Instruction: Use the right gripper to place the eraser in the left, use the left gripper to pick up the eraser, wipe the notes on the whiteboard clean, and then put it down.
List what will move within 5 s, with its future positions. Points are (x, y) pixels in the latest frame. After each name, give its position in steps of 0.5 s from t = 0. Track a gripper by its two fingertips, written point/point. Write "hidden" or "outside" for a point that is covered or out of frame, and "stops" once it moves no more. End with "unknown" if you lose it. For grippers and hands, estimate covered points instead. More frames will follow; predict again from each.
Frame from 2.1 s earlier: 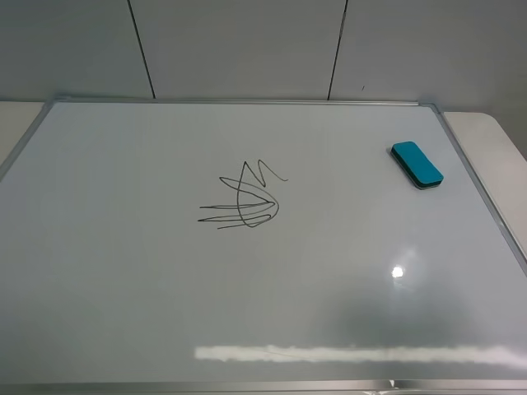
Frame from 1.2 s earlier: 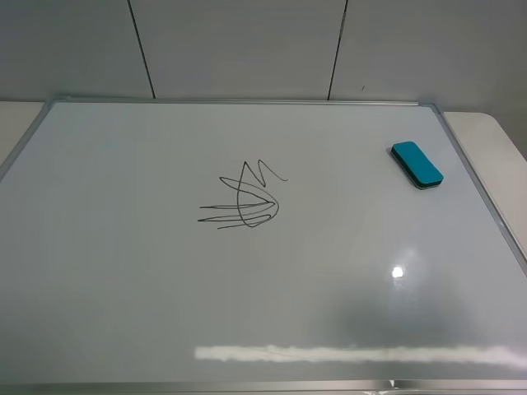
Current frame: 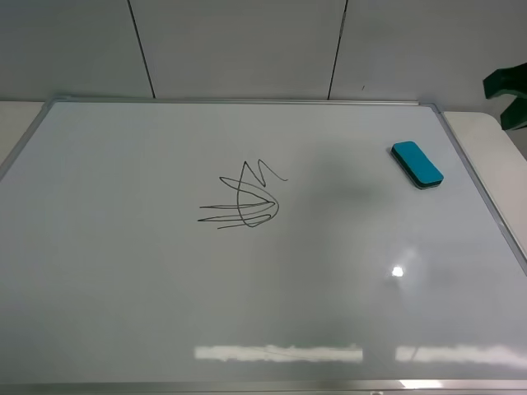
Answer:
teal whiteboard eraser: (417, 165) (417, 165) (417, 165) (417, 165) (416, 163) (403, 164) (321, 196) (216, 253) (150, 280) (110, 264) (110, 264)
right gripper: (503, 129)/(525, 118) (408, 154)/(444, 139) (421, 172)/(449, 158) (426, 156)/(447, 147) (420, 161)/(432, 155) (404, 165)/(413, 160) (319, 197)/(328, 192) (214, 257)/(223, 248) (148, 283)/(157, 273) (107, 267)/(117, 258) (103, 260)/(113, 251)

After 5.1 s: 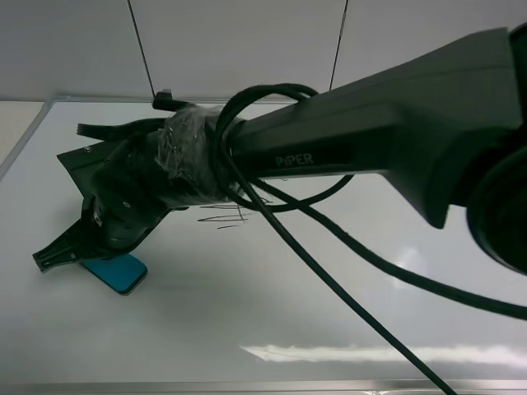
right gripper: (102, 259)/(112, 250) (70, 236)/(106, 207) (86, 219)/(128, 183) outside outside outside outside outside outside outside outside

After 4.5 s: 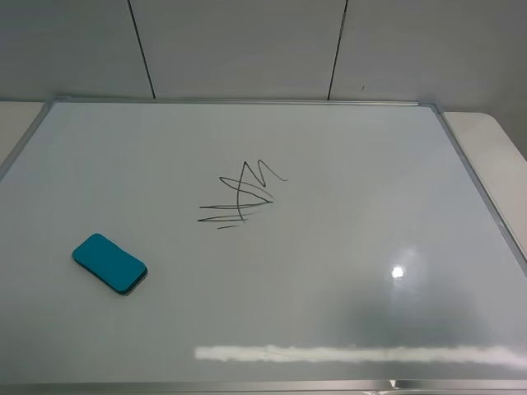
left gripper: outside outside outside outside outside outside (0, 231)/(39, 215) (9, 238)/(94, 215) (43, 262)/(124, 224) (53, 263)/(125, 223) (63, 264)/(127, 222)

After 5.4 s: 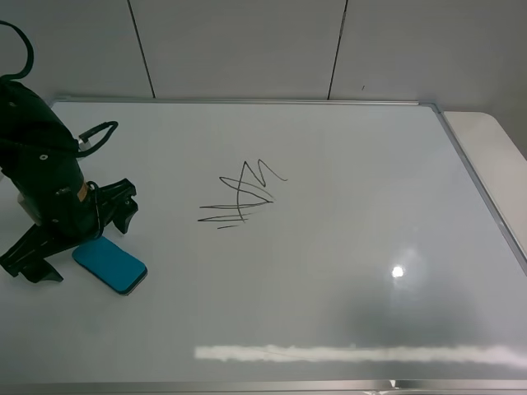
teal whiteboard eraser: (110, 264) (110, 264) (110, 264) (110, 265) (112, 263) (117, 240) (140, 206) (190, 229) (220, 244) (195, 198) (210, 200)
left gripper: (61, 280)/(124, 233) (68, 285)/(131, 240) (69, 286)/(133, 241) (78, 277)/(125, 245) (88, 266)/(122, 247) (96, 236)/(131, 227) (124, 195)/(158, 201) (175, 216)/(206, 233) (205, 233)/(232, 255) (180, 187)/(207, 206) (196, 189)/(222, 208)

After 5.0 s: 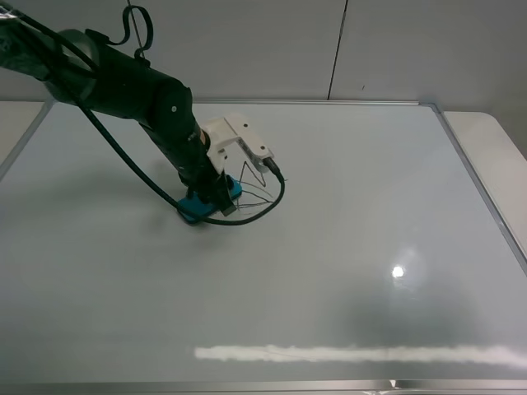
teal whiteboard eraser: (210, 200) (254, 213) (220, 188) (230, 189) (258, 192) (243, 171) (256, 177) (303, 209) (239, 181) (178, 147) (132, 180)
left gripper: (196, 189)/(222, 208) (240, 202)/(267, 221) (209, 177)/(235, 192) (219, 177)/(245, 193) (247, 180)/(274, 195) (234, 159)/(260, 171) (246, 165)/(272, 179) (293, 196)/(319, 214) (229, 168)/(256, 182) (168, 135)/(195, 146) (119, 168)/(150, 176)

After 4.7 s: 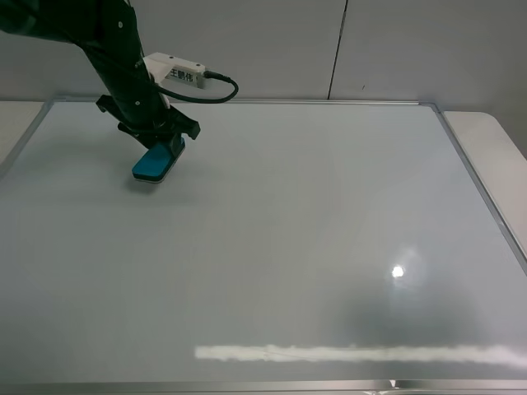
teal whiteboard eraser: (159, 158) (111, 197) (96, 216) (98, 216) (99, 216) (96, 212) (92, 209) (88, 211) stops
left gripper: (147, 146)/(176, 155) (97, 184)/(130, 192) (82, 204)/(117, 210) (83, 205)/(119, 211) (72, 203)/(124, 210) (66, 199)/(124, 208) (56, 192)/(124, 206) (39, 186)/(121, 207) (28, 168)/(113, 182) outside outside

